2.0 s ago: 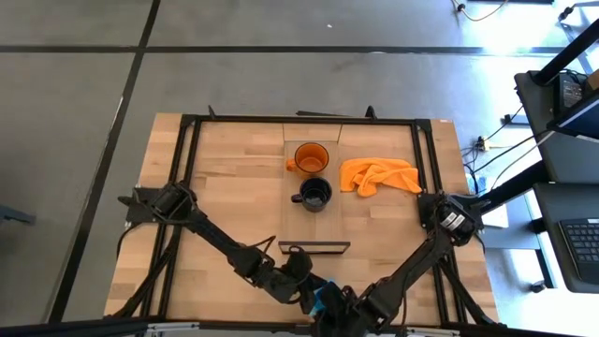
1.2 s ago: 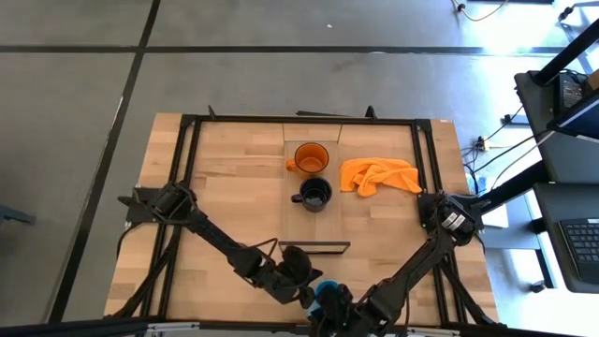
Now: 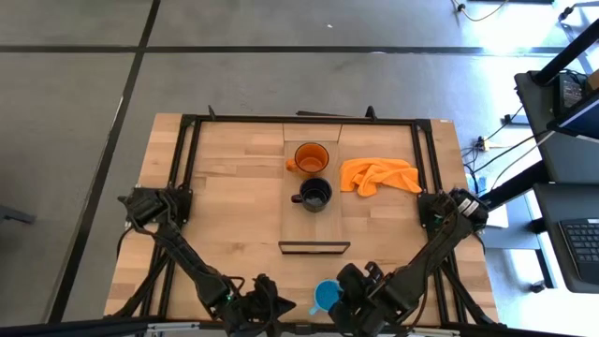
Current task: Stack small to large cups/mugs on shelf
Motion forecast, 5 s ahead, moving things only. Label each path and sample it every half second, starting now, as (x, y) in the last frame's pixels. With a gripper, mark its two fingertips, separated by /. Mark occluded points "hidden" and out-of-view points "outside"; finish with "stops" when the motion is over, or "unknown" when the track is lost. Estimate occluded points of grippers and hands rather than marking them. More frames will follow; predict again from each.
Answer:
light blue mug: (327, 295) (327, 295) (327, 295) (328, 295) (328, 297) (322, 306) (310, 238) (308, 221) (311, 211) (314, 224) (313, 230)
robot's left gripper: (296, 305)/(296, 305) (296, 306)/(296, 306) (296, 305)/(296, 305) (296, 303)/(296, 303) (296, 303)/(296, 303) (295, 303)/(295, 303) (292, 304)/(292, 304) (285, 296)/(285, 296) (241, 282)/(241, 282) (236, 275)/(236, 275) (236, 276)/(236, 276)
robot's right gripper: (337, 293)/(341, 289) (340, 291)/(345, 286) (336, 291)/(344, 284) (339, 288)/(341, 286) (340, 287)/(340, 287) (334, 294)/(334, 294) (326, 229)/(327, 229) (320, 207)/(321, 207) (328, 212)/(329, 212) (333, 225)/(334, 225) (329, 232)/(330, 232)

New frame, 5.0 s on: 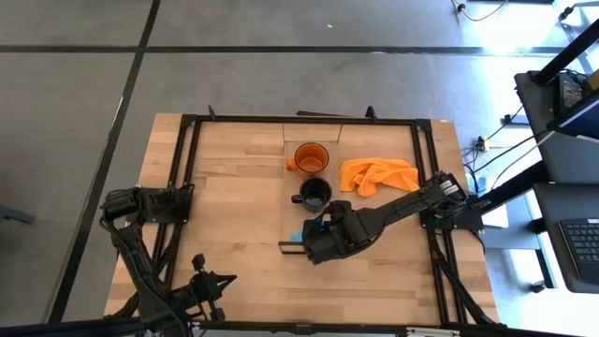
robot's left gripper: (236, 276)/(236, 276) (236, 276)/(236, 276) (236, 277)/(236, 277) (236, 277)/(236, 277) (247, 285)/(247, 285) (239, 274)/(239, 274) (266, 270)/(265, 271) (253, 170)/(253, 170) (264, 151)/(264, 152) (248, 134)/(248, 134) (229, 135)/(229, 136)
robot's right gripper: (329, 232)/(330, 232) (328, 231)/(329, 231) (328, 228)/(330, 228) (319, 225)/(325, 225) (302, 207)/(307, 202) (304, 258)/(304, 247) (303, 287)/(301, 277) (377, 194)/(373, 188) (414, 181)/(410, 174) (415, 179)/(412, 173) (415, 174)/(413, 168)

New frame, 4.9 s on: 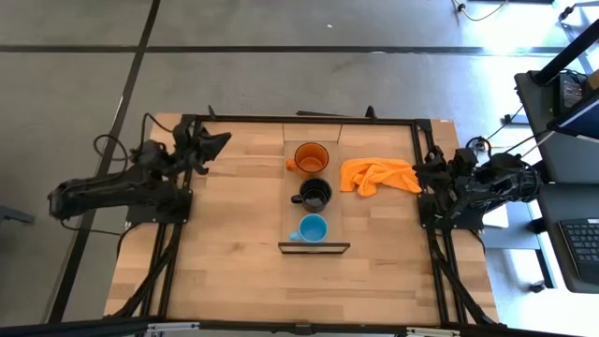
robot's left gripper: (231, 134)/(231, 134) (225, 146)/(225, 146) (216, 151)/(216, 152) (219, 161)/(218, 161) (225, 165)/(225, 165) (225, 163)/(225, 164) (225, 163)/(225, 164) (226, 164)/(226, 164) (227, 164)/(227, 165) (227, 164)/(227, 165) (234, 171)/(234, 172)
robot's right gripper: (415, 174)/(413, 168) (415, 174)/(413, 168) (413, 174)/(410, 169) (411, 172)/(409, 167) (411, 173)/(409, 167) (424, 168)/(421, 162) (425, 166)/(422, 160) (426, 165)/(422, 159) (423, 162)/(420, 156) (419, 163)/(416, 158) (397, 188)/(395, 181)

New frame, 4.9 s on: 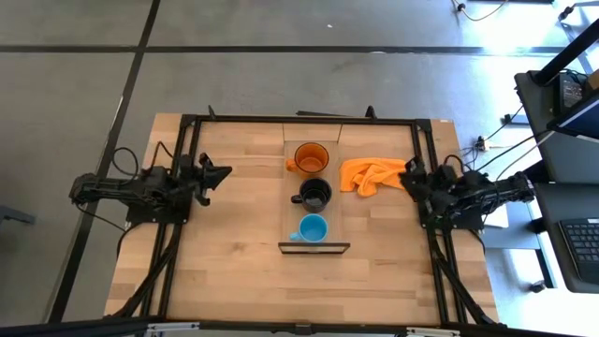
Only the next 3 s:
robot's right gripper: (403, 179)/(400, 172) (376, 190)/(376, 184) stops

